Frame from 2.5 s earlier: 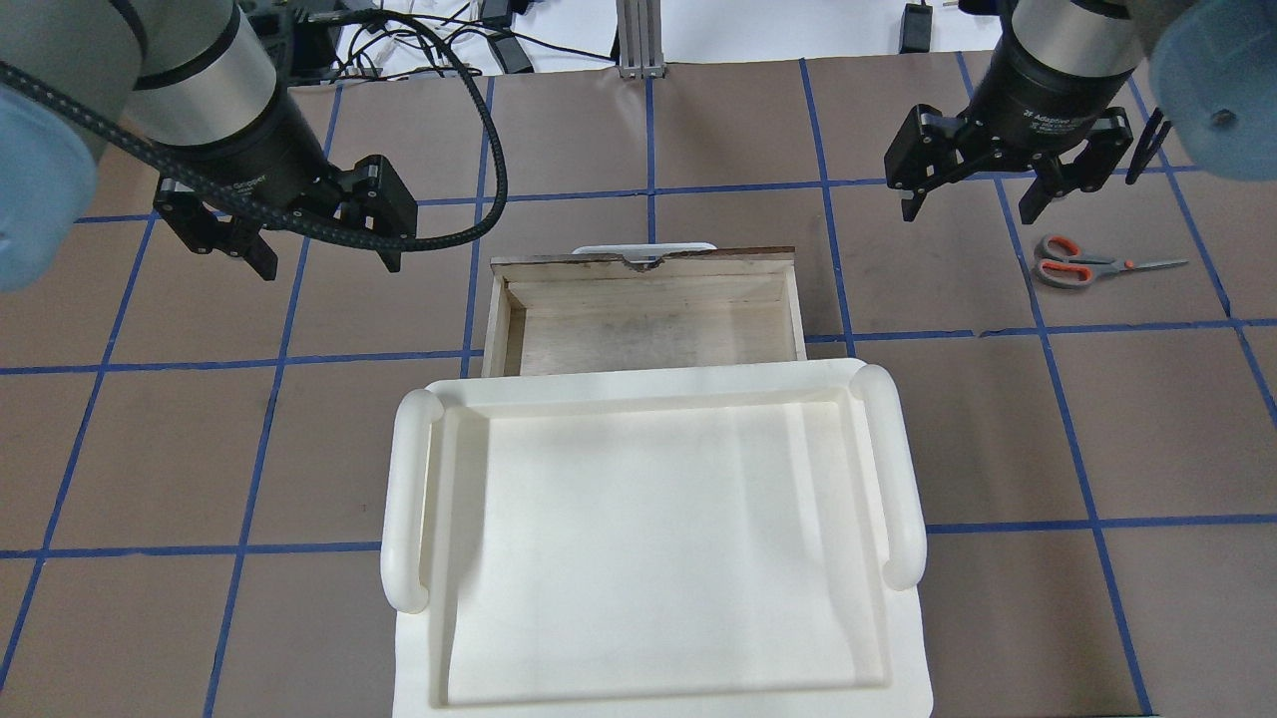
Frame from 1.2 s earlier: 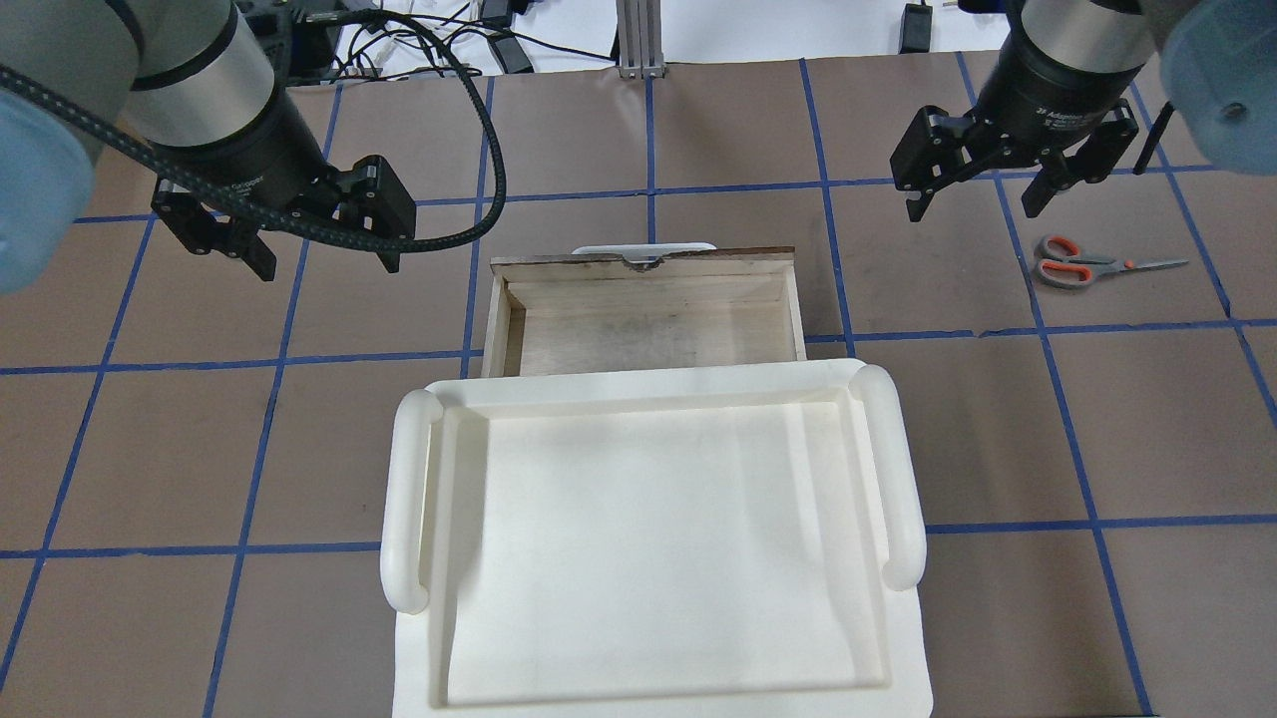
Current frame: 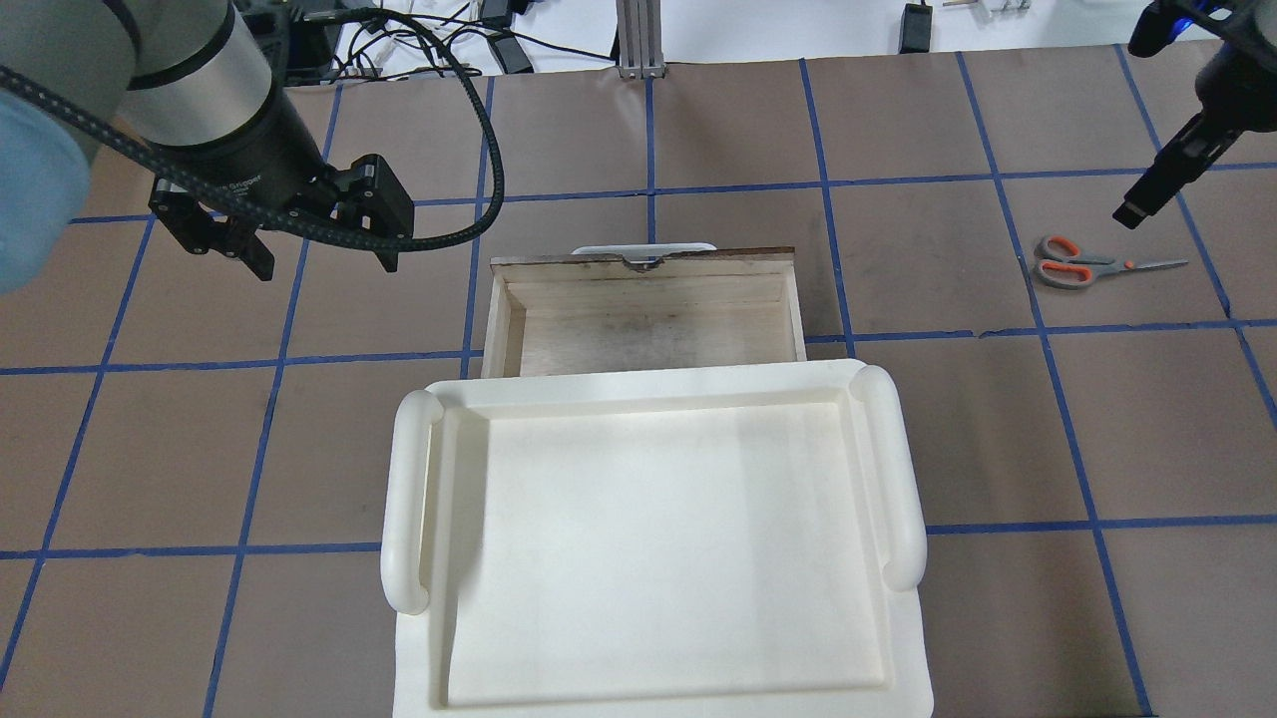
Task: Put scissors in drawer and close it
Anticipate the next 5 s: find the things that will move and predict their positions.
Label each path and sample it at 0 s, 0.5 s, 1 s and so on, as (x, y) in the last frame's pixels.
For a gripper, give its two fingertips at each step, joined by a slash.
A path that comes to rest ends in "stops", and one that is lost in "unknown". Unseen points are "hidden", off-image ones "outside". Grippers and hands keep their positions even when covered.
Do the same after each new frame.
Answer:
robot's right gripper: (1121, 217)/(1176, 167) (1157, 237)/(1183, 179) (1154, 245)/(1163, 185) (1133, 261)/(1128, 202) (1127, 267)/(1117, 212) (1118, 279)/(1105, 226) (1117, 284)/(1102, 233) (1119, 289)/(1104, 238) (1120, 290)/(1106, 243) (1121, 285)/(1111, 255) (1132, 269)/(1125, 251)

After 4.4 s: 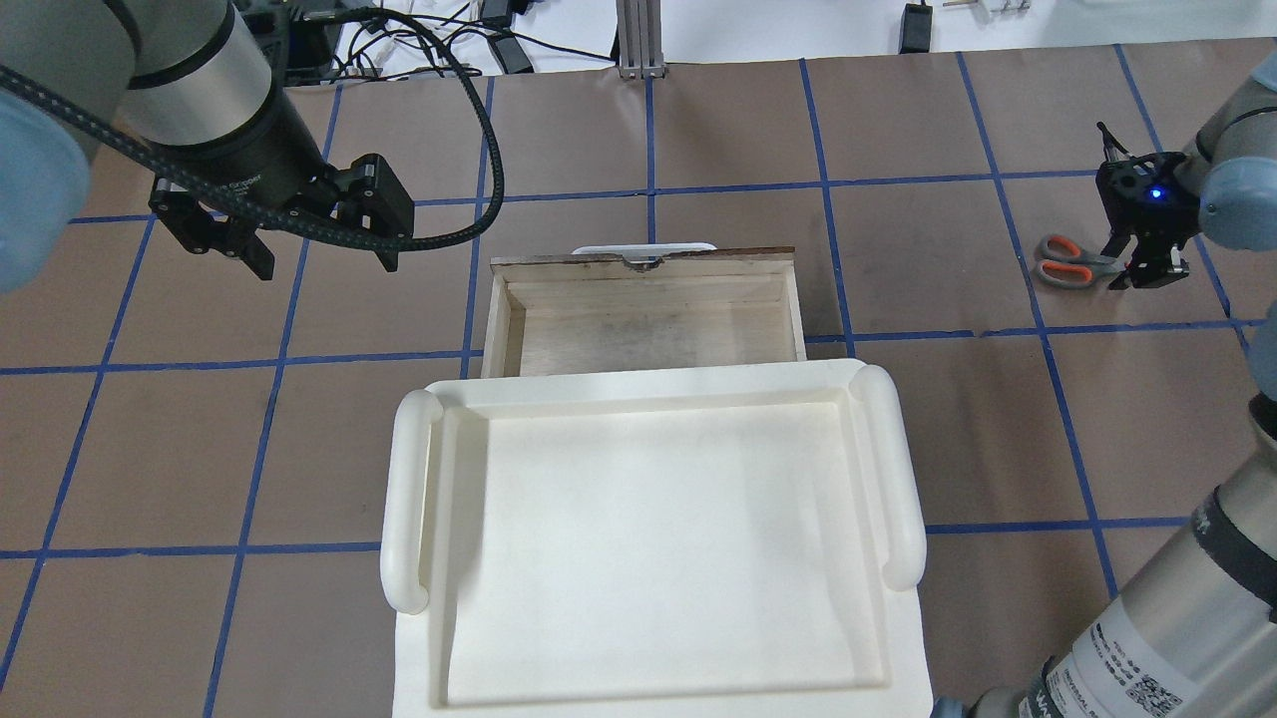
orange and grey scissors: (1101, 263) (1114, 263) (1122, 236) (1067, 180) (965, 166) (808, 212) (689, 266) (639, 309) (615, 335) (622, 346) (625, 349)
robot's right gripper: (1118, 285)/(1108, 255) (1129, 274)/(1122, 256) (1136, 217)/(1130, 197) (1057, 171)/(1049, 149) (919, 187)/(912, 163) (787, 234)/(784, 210) (687, 299)/(688, 275) (642, 340)/(644, 316) (633, 355)/(636, 332) (634, 365)/(640, 312) (675, 308)/(711, 234)

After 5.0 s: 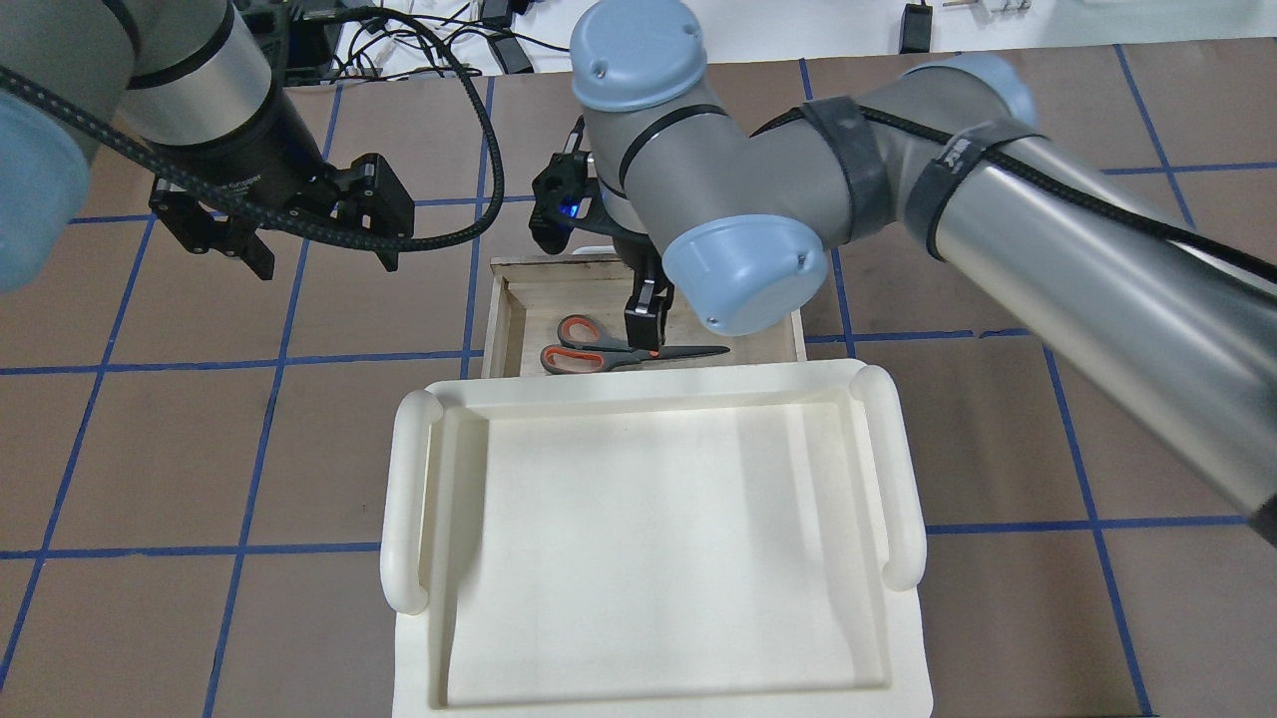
robot's left gripper: (274, 268)/(388, 260) (273, 268)/(388, 260) (274, 268)/(388, 260) (274, 268)/(388, 260) (274, 267)/(388, 260) (305, 231)/(412, 220) (388, 146)/(485, 132) (499, 148)/(582, 140) (562, 174)/(637, 172) (585, 203)/(659, 204) (585, 227)/(659, 230)
robot's right gripper: (673, 310)/(707, 236) (707, 257)/(780, 209) (795, 214)/(887, 192) (842, 189)/(945, 182) (848, 182)/(954, 177) (849, 190)/(956, 185) stops

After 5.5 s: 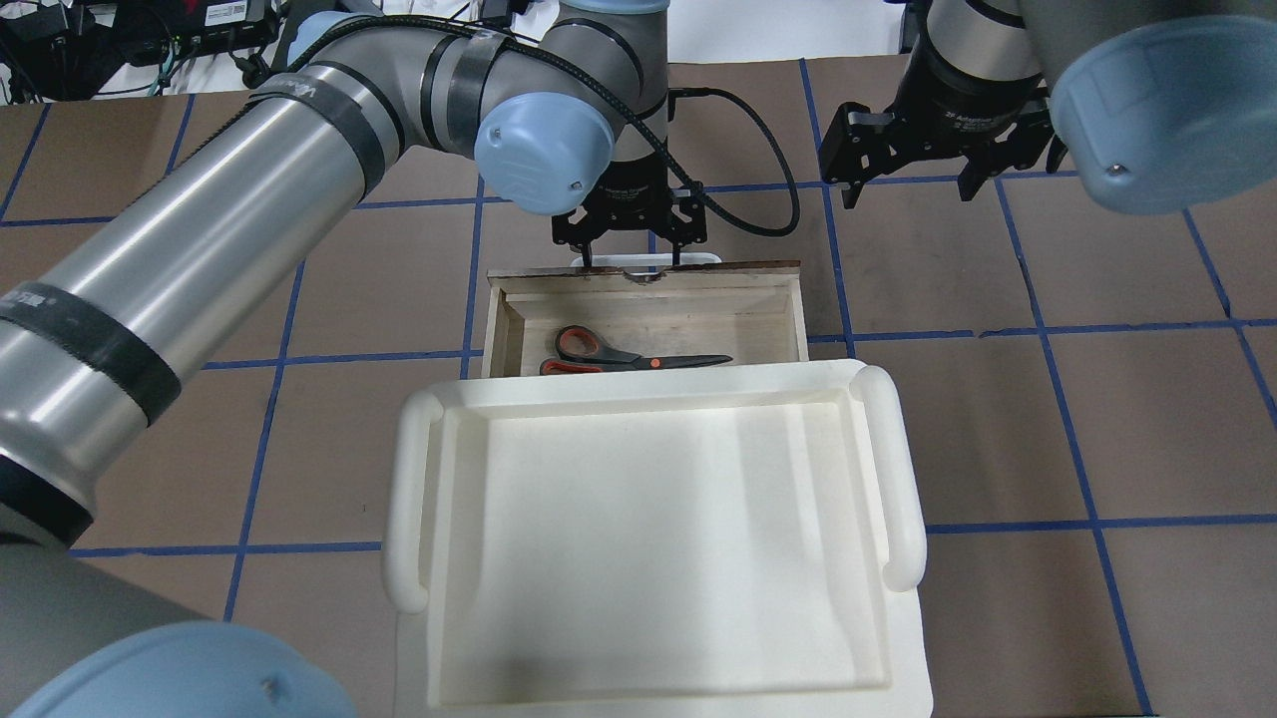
wooden drawer with white handle: (646, 337) (645, 379) (643, 422) (642, 450) hidden hidden hidden hidden hidden hidden hidden
robot's left gripper: (590, 259)/(671, 258) (590, 312)/(673, 311) (582, 353)/(667, 352) (574, 392)/(661, 391) (569, 407)/(658, 405) (538, 293)/(634, 287) (395, 215)/(504, 203) (313, 201)/(425, 187) (300, 191)/(412, 177) (293, 198)/(407, 184) (289, 201)/(403, 187)

